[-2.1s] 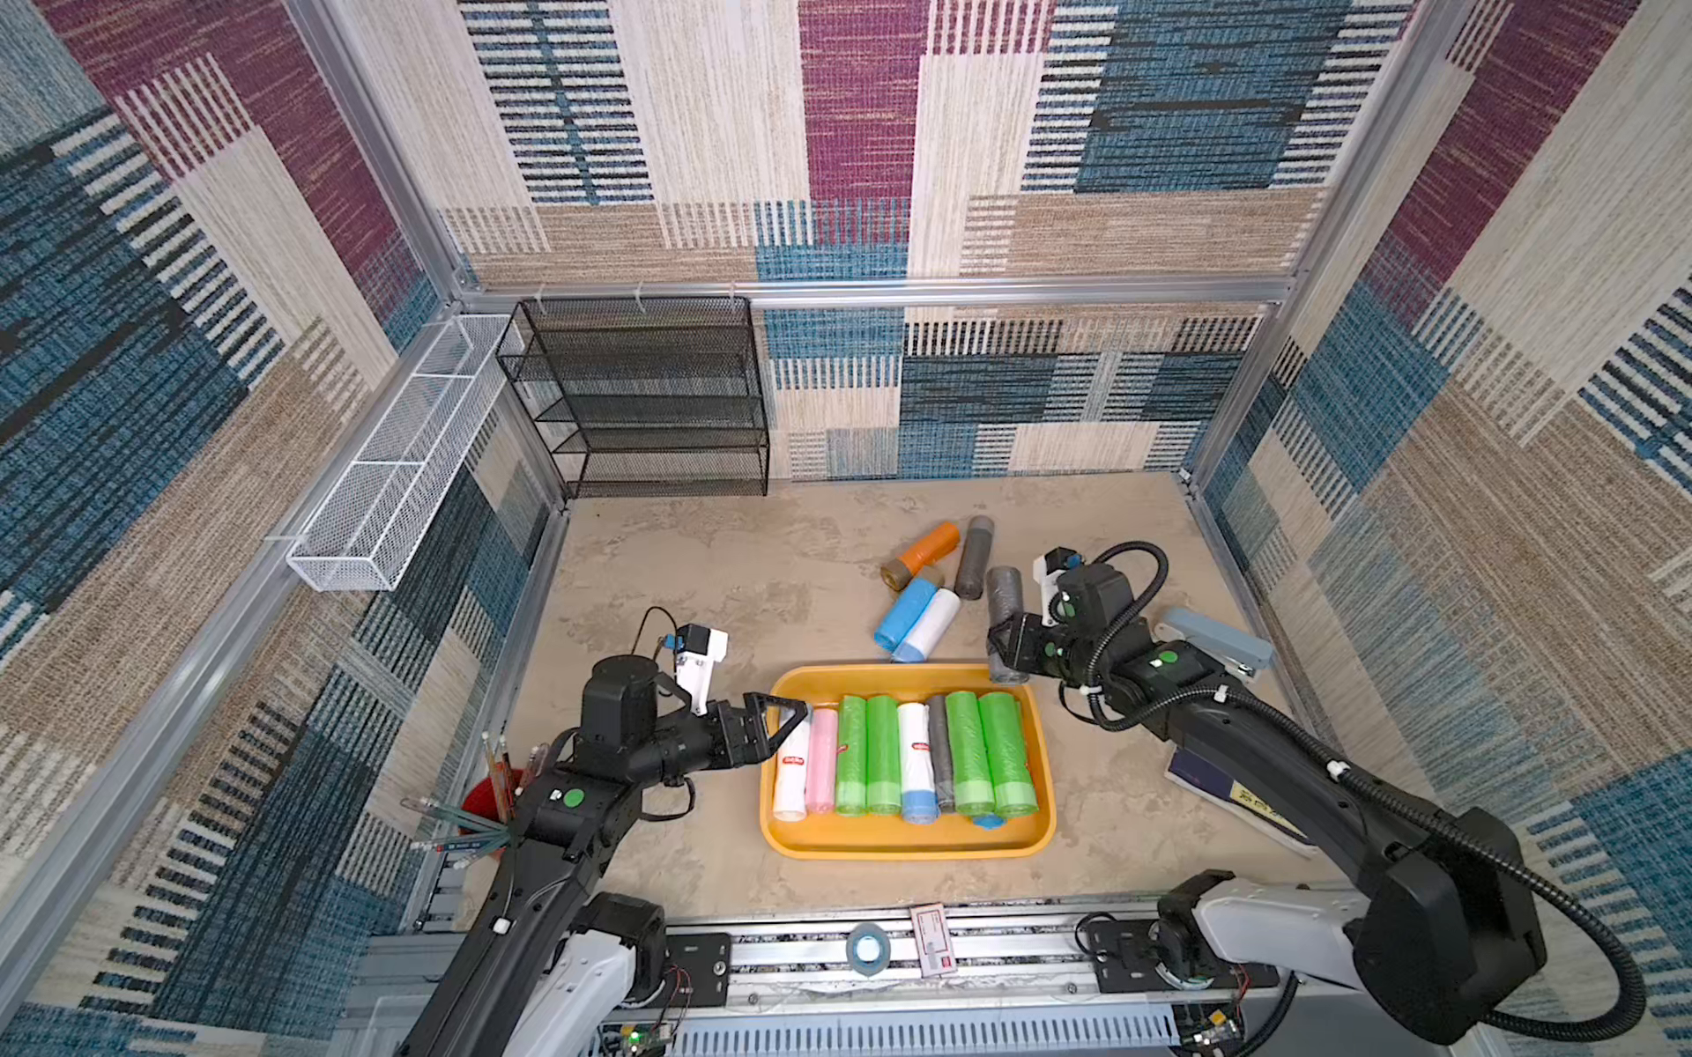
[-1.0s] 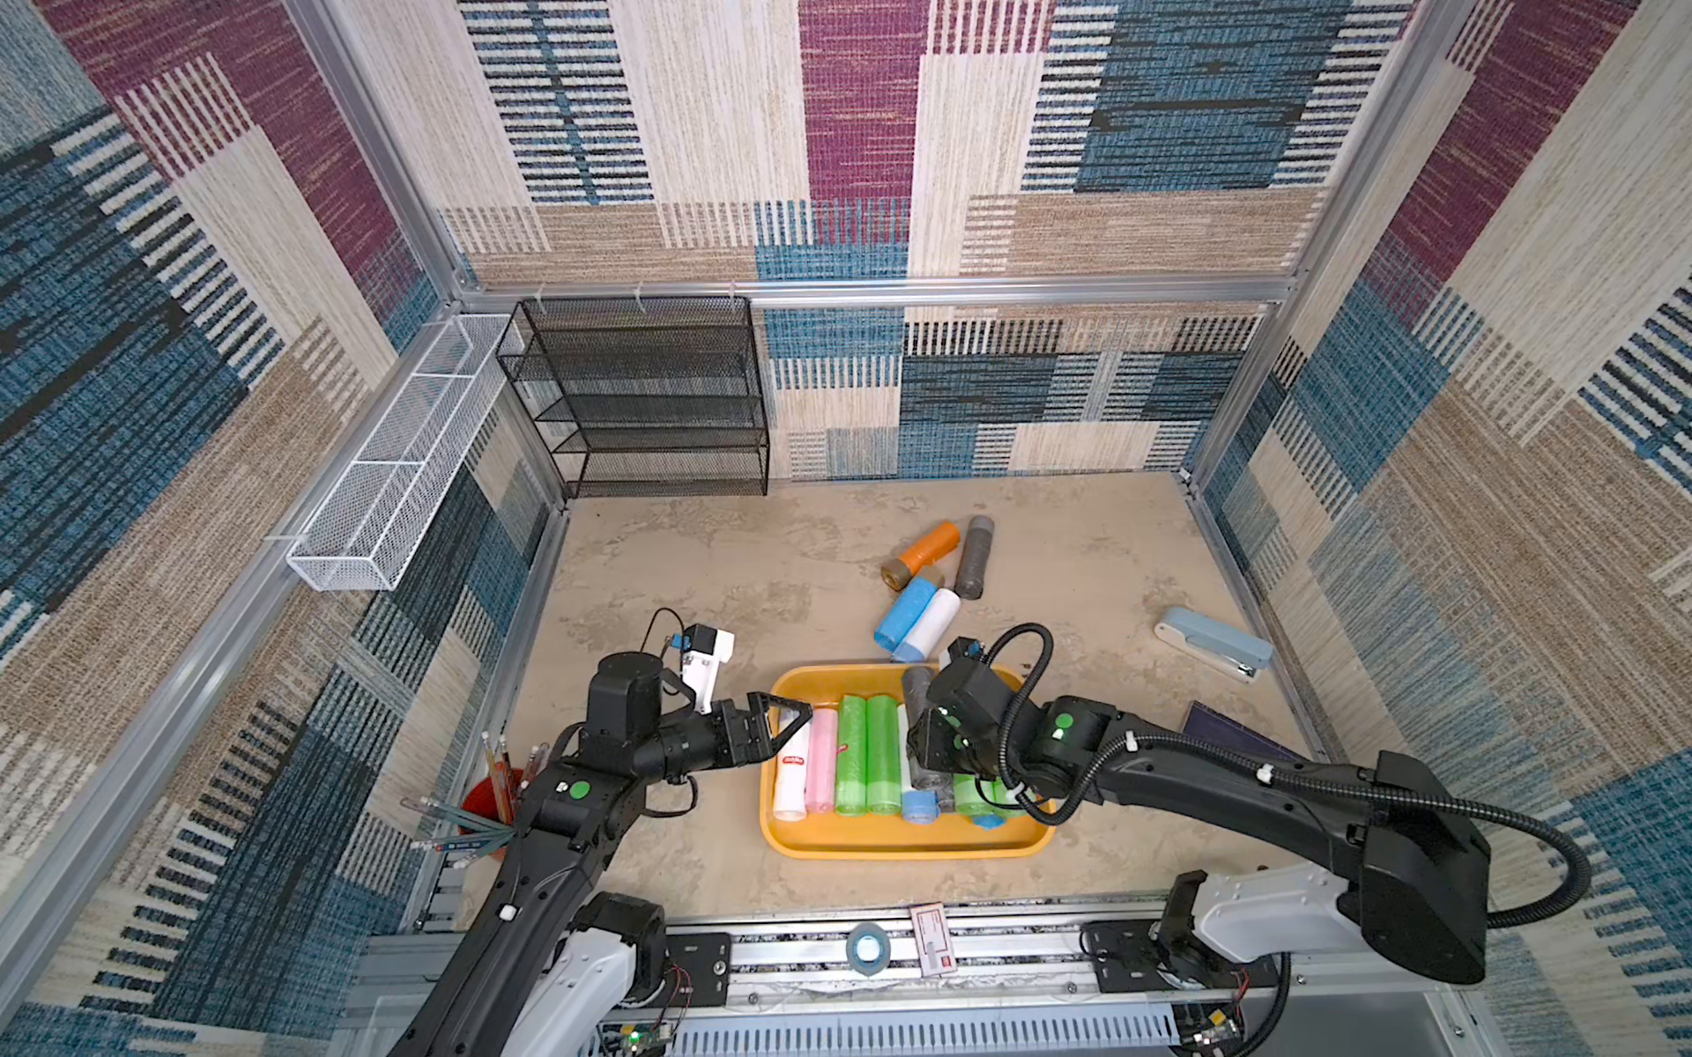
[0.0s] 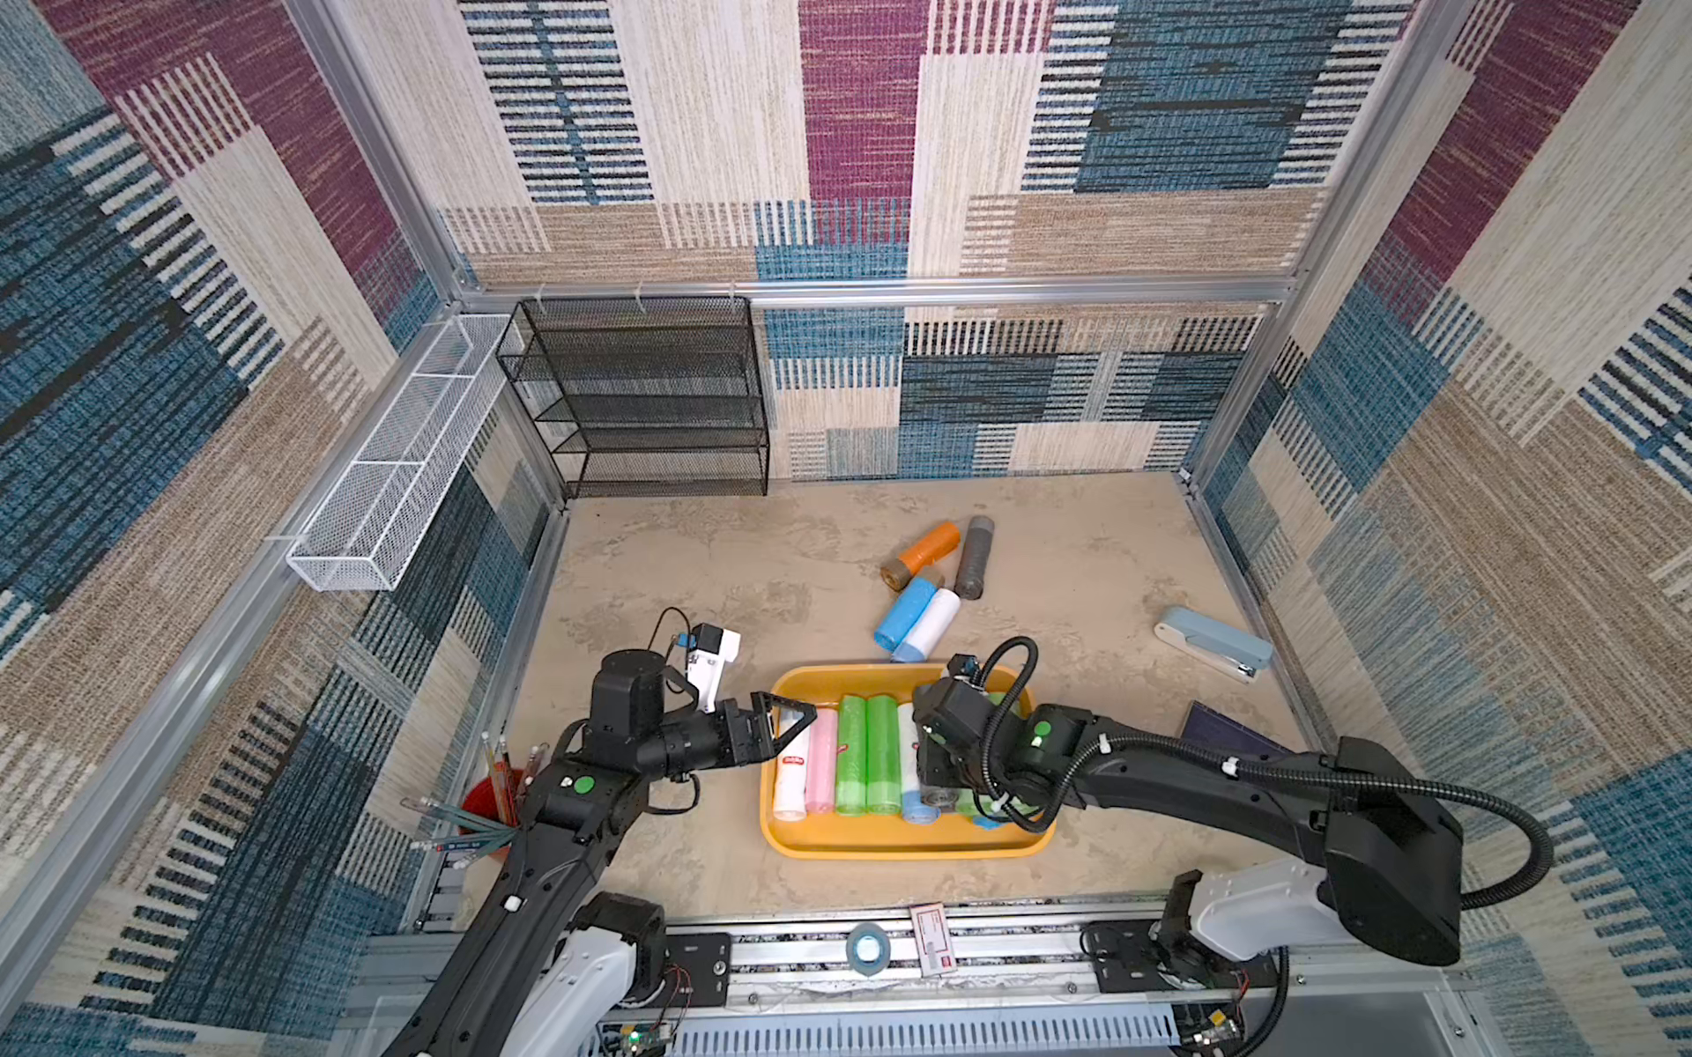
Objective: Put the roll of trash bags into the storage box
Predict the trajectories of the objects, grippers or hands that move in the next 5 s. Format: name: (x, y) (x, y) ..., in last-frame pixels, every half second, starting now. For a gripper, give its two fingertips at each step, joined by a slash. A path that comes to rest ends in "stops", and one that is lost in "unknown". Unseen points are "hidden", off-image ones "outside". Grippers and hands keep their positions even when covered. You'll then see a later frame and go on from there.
robot's left gripper: (773, 720)/(813, 712) (773, 720)/(813, 712) (773, 720)/(813, 712) (773, 720)/(813, 712) (773, 720)/(813, 712) (773, 720)/(813, 712) (773, 720)/(813, 712) (772, 721)/(813, 712) (776, 717)/(829, 713) (825, 660)/(885, 670) (869, 619)/(910, 636)
robot's right gripper: (920, 752)/(945, 754) (917, 754)/(943, 756) (916, 754)/(945, 755) (917, 752)/(949, 753) (914, 751)/(948, 752) (918, 745)/(952, 745) (920, 742)/(955, 743) (936, 734)/(974, 735) (943, 722)/(1007, 719) (948, 693)/(1006, 692) (950, 688)/(1000, 689)

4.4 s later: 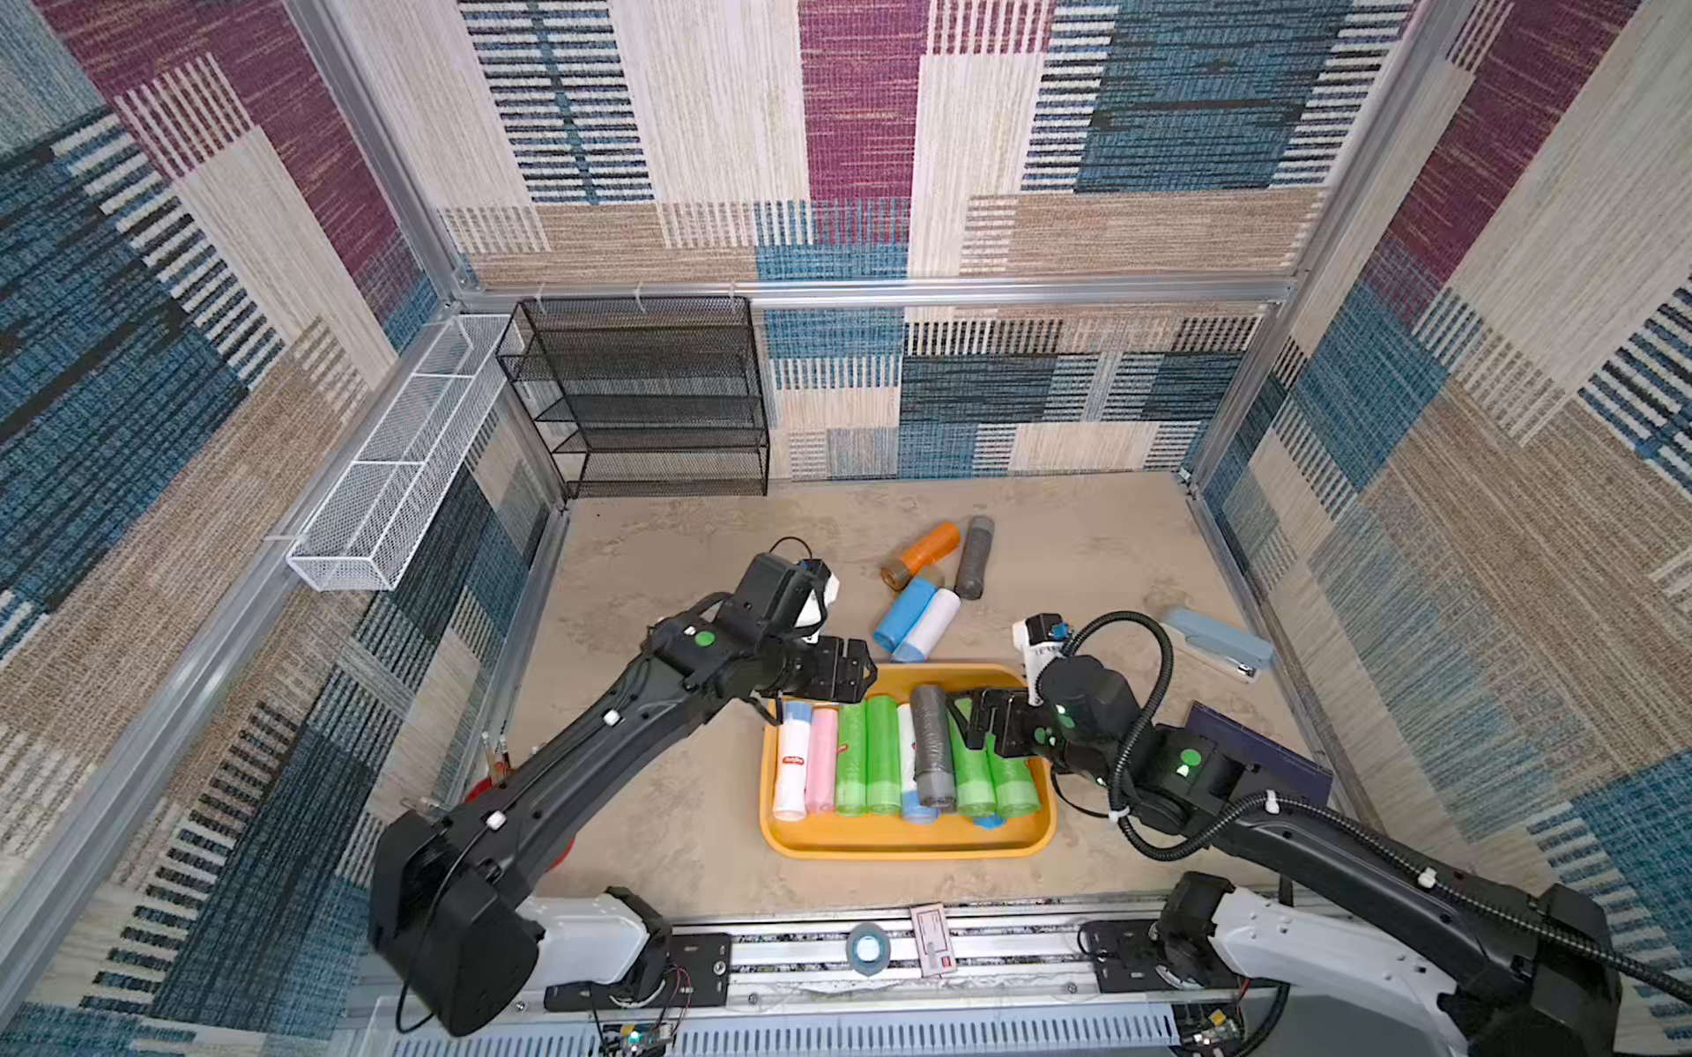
blue trash bag roll: (907, 610) (904, 610) (901, 609) (899, 608) (896, 590) (884, 581) (824, 660) (802, 734) (862, 743) (886, 748) (894, 748)
robot's left gripper: (815, 669)/(876, 676) (861, 627)/(905, 644) (890, 600)/(923, 617) (887, 607)/(916, 624) (897, 603)/(917, 614) (874, 573)/(897, 584) (797, 660)/(826, 662) (789, 746)/(816, 738) (850, 751)/(876, 745) (874, 760)/(901, 755) (882, 760)/(910, 755)
robot's right gripper: (948, 697)/(1009, 696) (947, 691)/(997, 692) (969, 676)/(1019, 680) (975, 679)/(1025, 685) (980, 677)/(1029, 683) (987, 692)/(1035, 697) (981, 715)/(1024, 717) (955, 733)/(990, 732) (945, 744)/(979, 743) stops

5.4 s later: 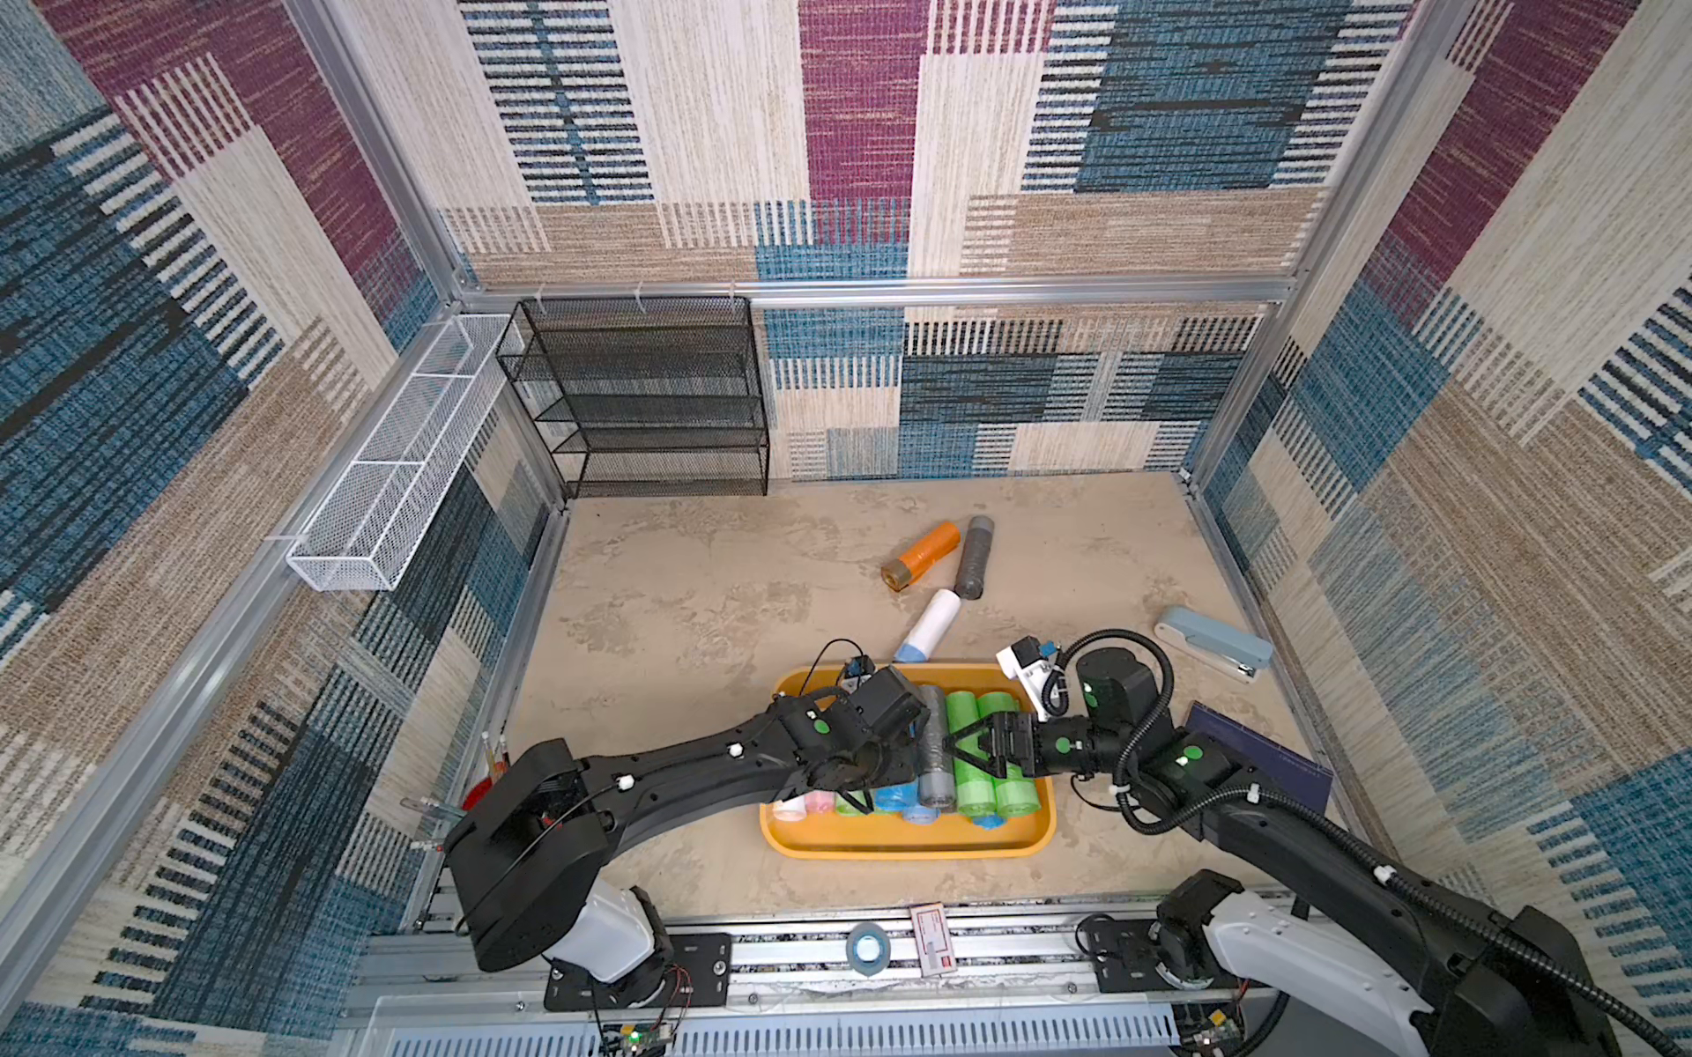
robot's left gripper: (882, 763)/(910, 758) (884, 762)/(913, 758) (882, 761)/(915, 756) (882, 759)/(917, 753) (881, 756)/(917, 750) (877, 754)/(915, 748) (875, 704)/(919, 703) (905, 622)/(953, 629) (912, 623)/(953, 632) (919, 625)/(947, 632) (920, 603)/(945, 609)
robot's right gripper: (944, 744)/(978, 744) (943, 746)/(977, 746) (943, 747)/(976, 746) (943, 747)/(977, 746) (945, 748)/(978, 747) (945, 749)/(979, 748) (945, 728)/(982, 727) (970, 691)/(1009, 700) (987, 664)/(1023, 678) (1006, 652)/(1043, 671) (1008, 662)/(1047, 683)

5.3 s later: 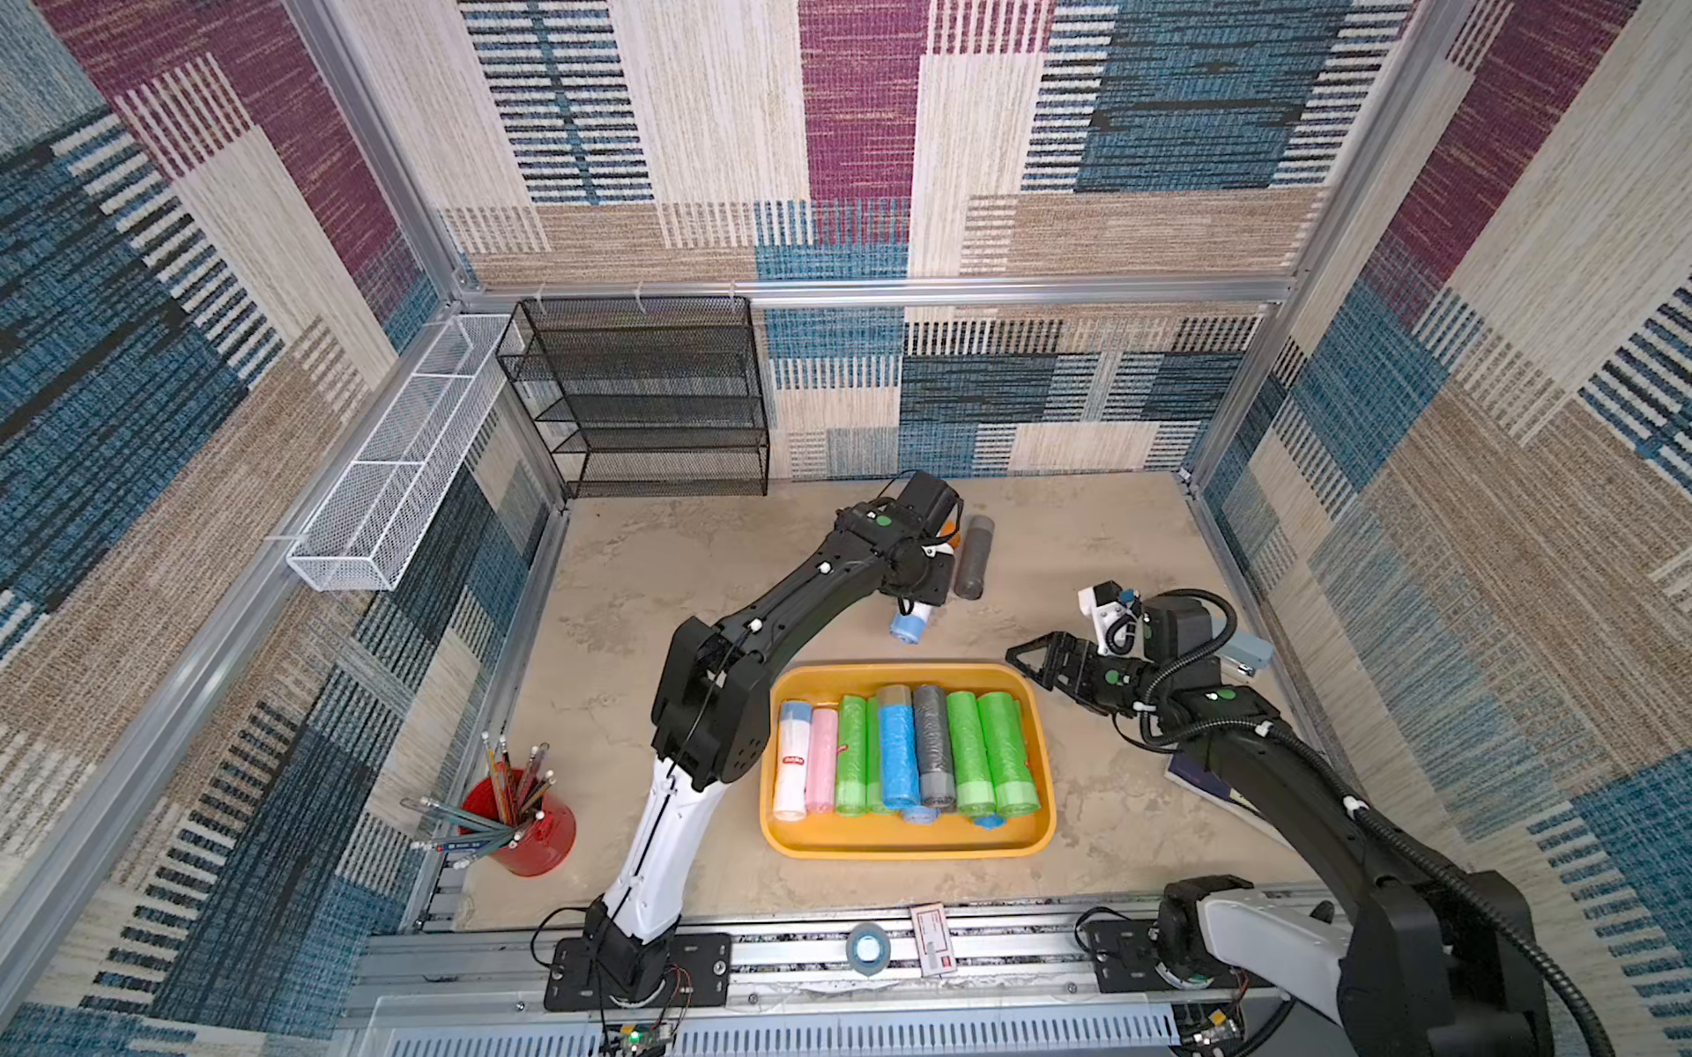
white roll with blue end: (923, 595) (899, 595) (838, 674) (833, 740) (854, 748) stops
robot's left gripper: (914, 583)/(941, 589) (890, 580)/(919, 585) (828, 663)/(859, 663) (822, 735)/(851, 729) (845, 743)/(874, 737) stops
robot's right gripper: (1009, 654)/(1047, 674) (1003, 672)/(1039, 684) (981, 693)/(1016, 701) (955, 720)/(991, 727) (939, 735)/(973, 741) stops

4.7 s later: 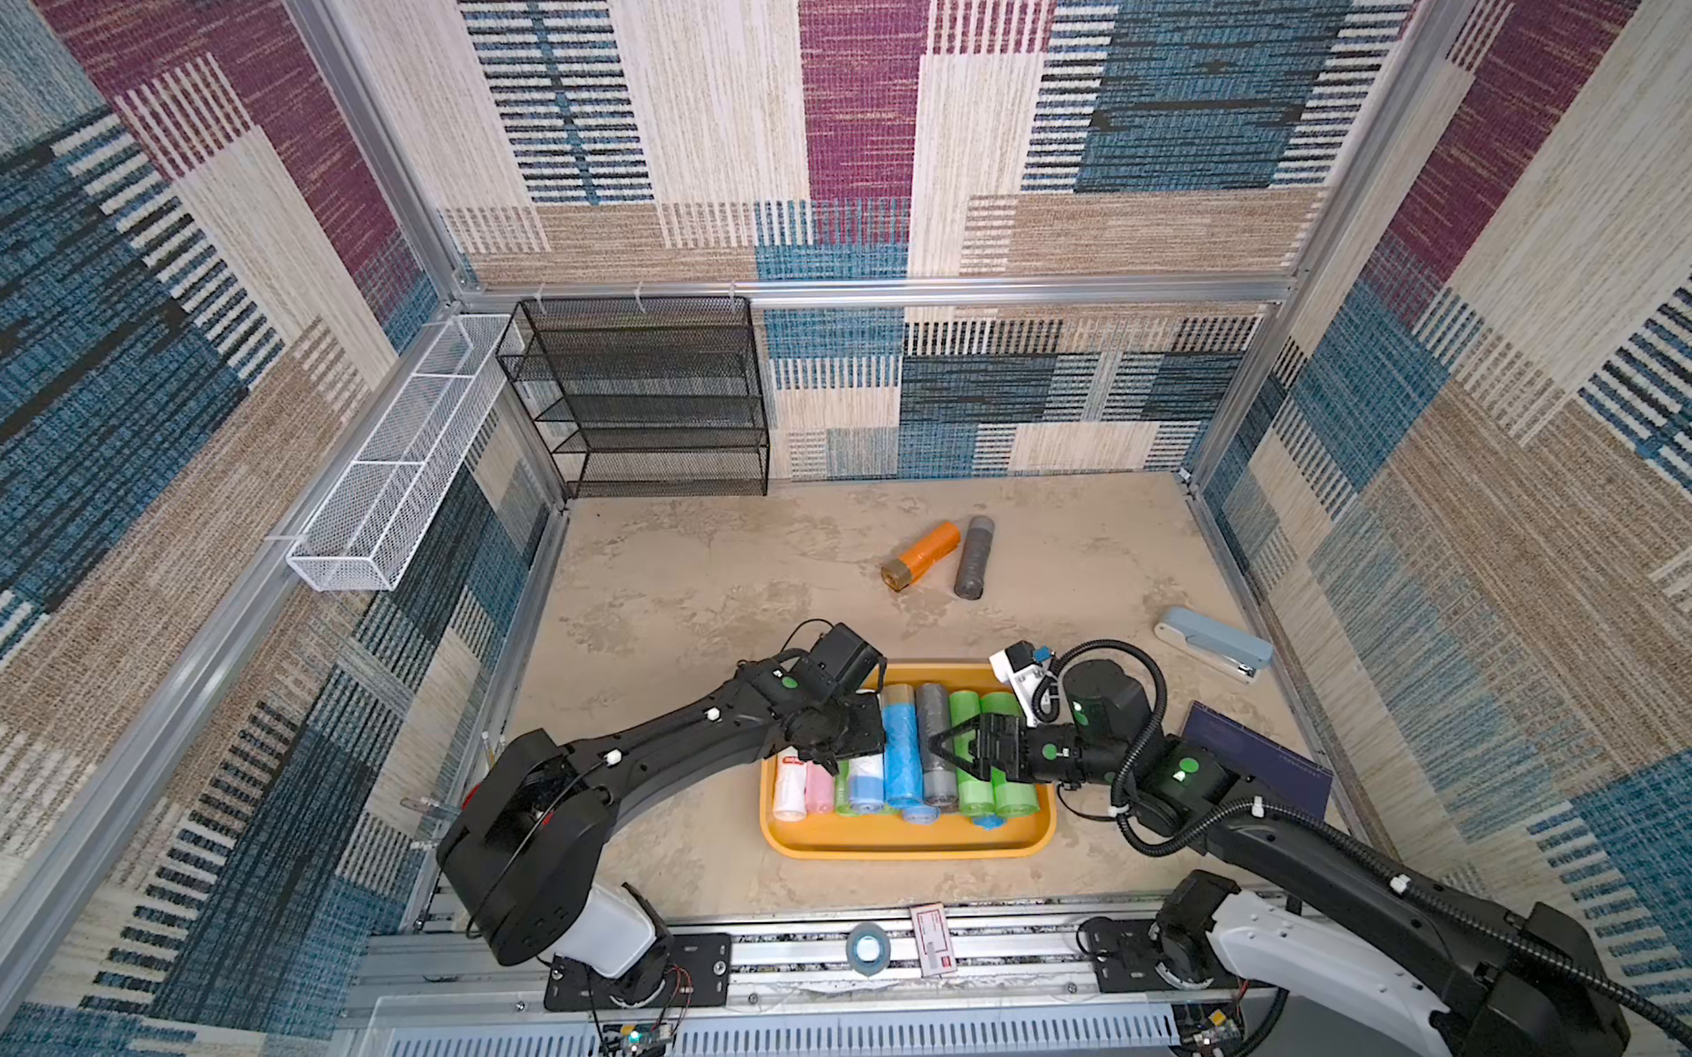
orange trash bag roll: (920, 555) (920, 555) (920, 555) (920, 555) (920, 555) (920, 555) (920, 555) (920, 555) (922, 555) (915, 541) (888, 574)
robot's left gripper: (853, 744)/(885, 739) (853, 742)/(886, 736) (851, 737)/(885, 731) (843, 728)/(879, 723) (829, 678)/(870, 675) (860, 616)/(913, 625) (894, 569)/(943, 587) (886, 554)/(930, 571) (904, 571)/(931, 580) (904, 562)/(923, 568) (864, 572)/(885, 573)
robot's right gripper: (931, 745)/(968, 749) (931, 746)/(968, 749) (931, 746)/(968, 750) (928, 746)/(967, 750) (923, 729)/(964, 732) (952, 685)/(992, 694) (966, 663)/(1004, 674) (975, 667)/(1013, 679) stops

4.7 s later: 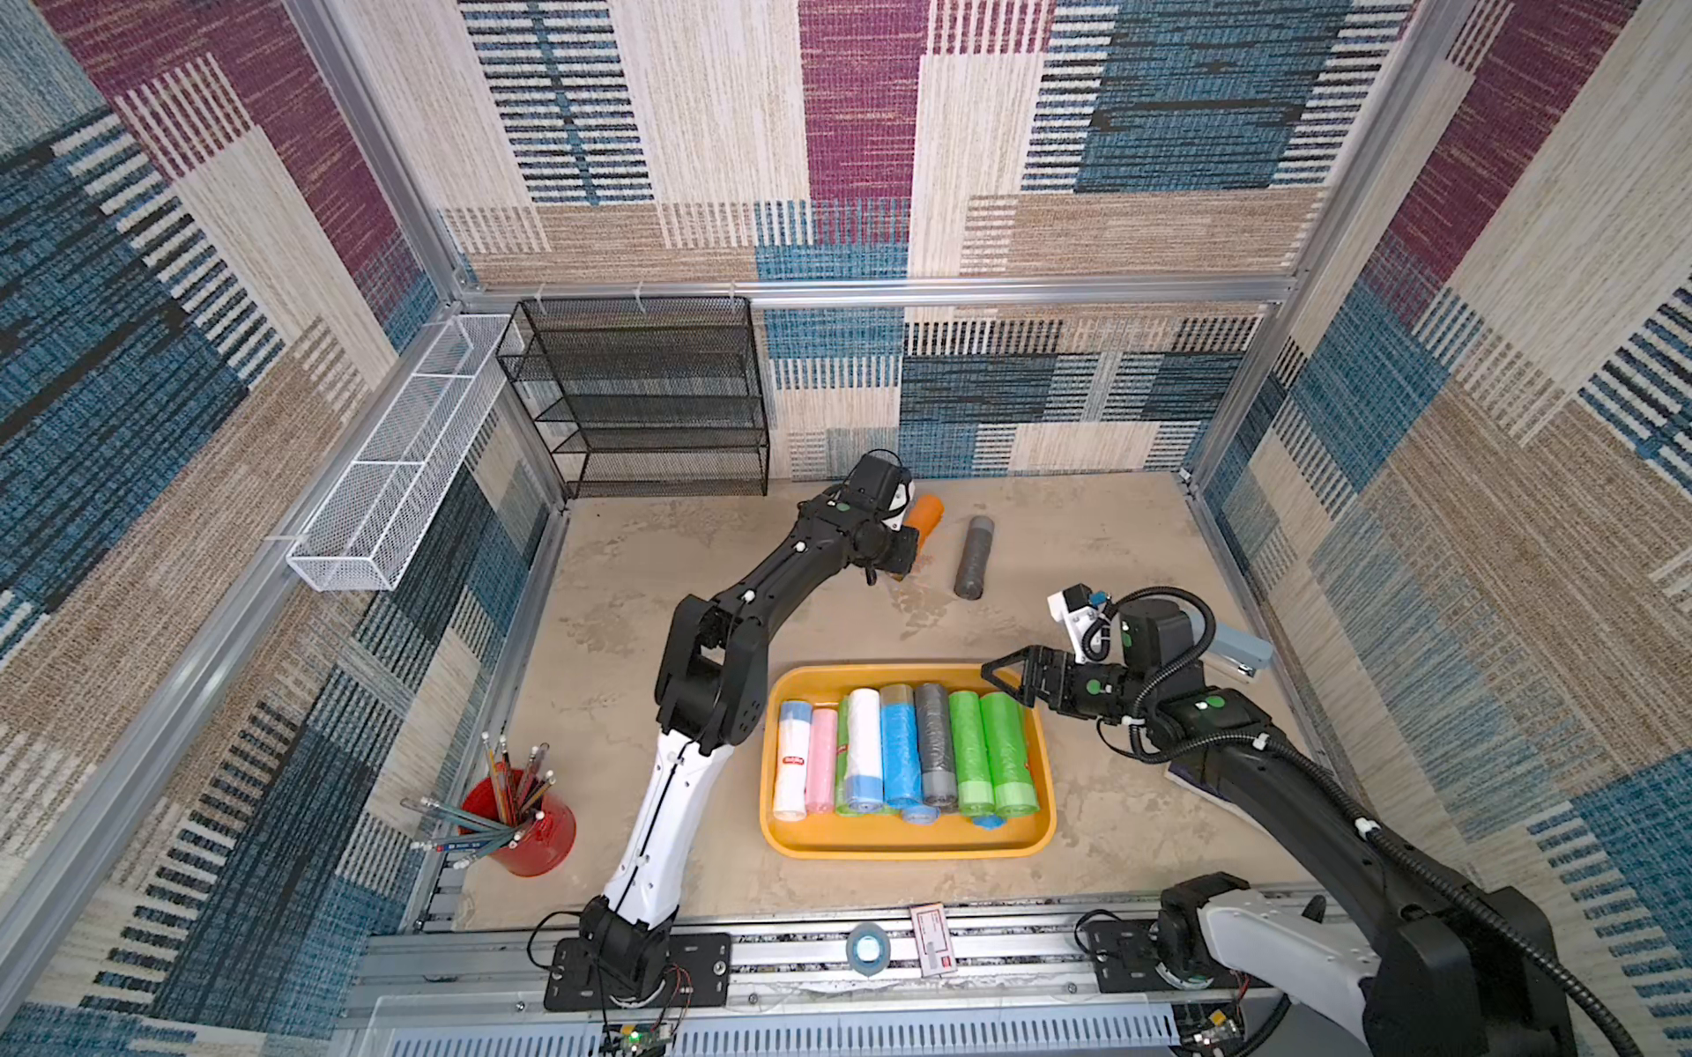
orange trash bag roll: (909, 531) (875, 602) (840, 673) (814, 732) (826, 744) stops
robot's left gripper: (898, 553)/(916, 557) (830, 612)/(852, 611) (788, 712)/(810, 705) (802, 762)/(826, 756) (816, 773)/(840, 768) (820, 777)/(844, 773) stops
robot's right gripper: (984, 670)/(1022, 681) (983, 669)/(1020, 676) (954, 696)/(989, 698) (946, 710)/(980, 712) (950, 717)/(984, 718) (951, 720)/(985, 722) (951, 721)/(986, 723) (952, 722)/(986, 724) (952, 723)/(987, 724) (946, 682)/(986, 683) (956, 669)/(997, 672)

